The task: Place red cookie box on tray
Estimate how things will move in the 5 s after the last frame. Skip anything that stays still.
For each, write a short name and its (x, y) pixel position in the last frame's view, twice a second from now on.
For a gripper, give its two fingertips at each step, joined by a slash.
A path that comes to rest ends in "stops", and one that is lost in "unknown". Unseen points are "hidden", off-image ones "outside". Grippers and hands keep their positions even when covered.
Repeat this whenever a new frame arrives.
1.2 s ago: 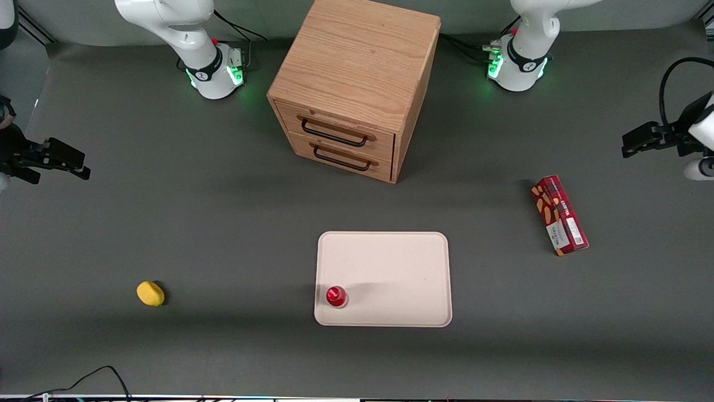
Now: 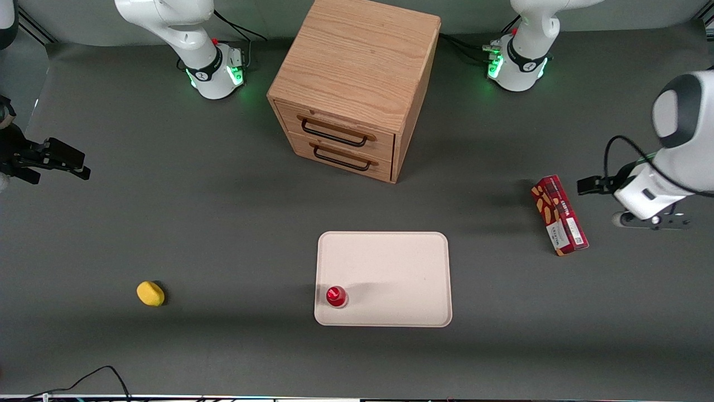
red cookie box: (560, 216) (560, 216) (560, 216) (568, 205) (585, 181) (602, 158) (578, 148) (501, 179) (453, 222) (423, 252) (425, 275)
right gripper: (579, 184)/(578, 191) (565, 202)/(561, 207) (559, 212)/(554, 215) (565, 203)/(559, 206) (579, 177)/(573, 181) (592, 151)/(587, 157) (566, 140)/(561, 146) (489, 175)/(486, 180) (442, 218)/(441, 223) (412, 248)/(412, 252) (414, 271)/(414, 275)

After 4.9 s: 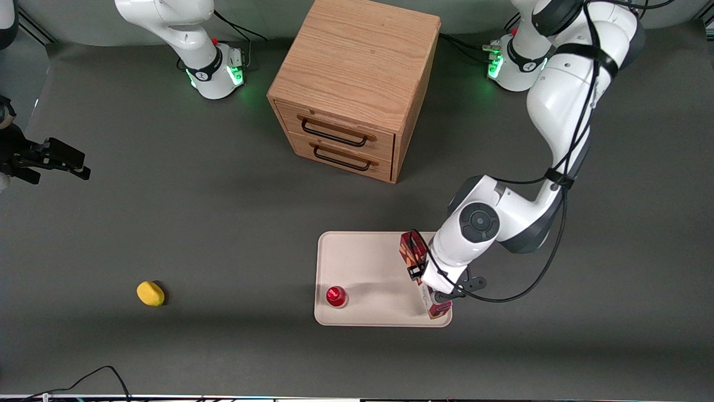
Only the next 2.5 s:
right gripper: (414, 271)/(414, 275) (412, 272)/(412, 275) (410, 273)/(411, 276) (411, 271)/(412, 275) (428, 257)/(428, 261) (445, 242)/(445, 248)

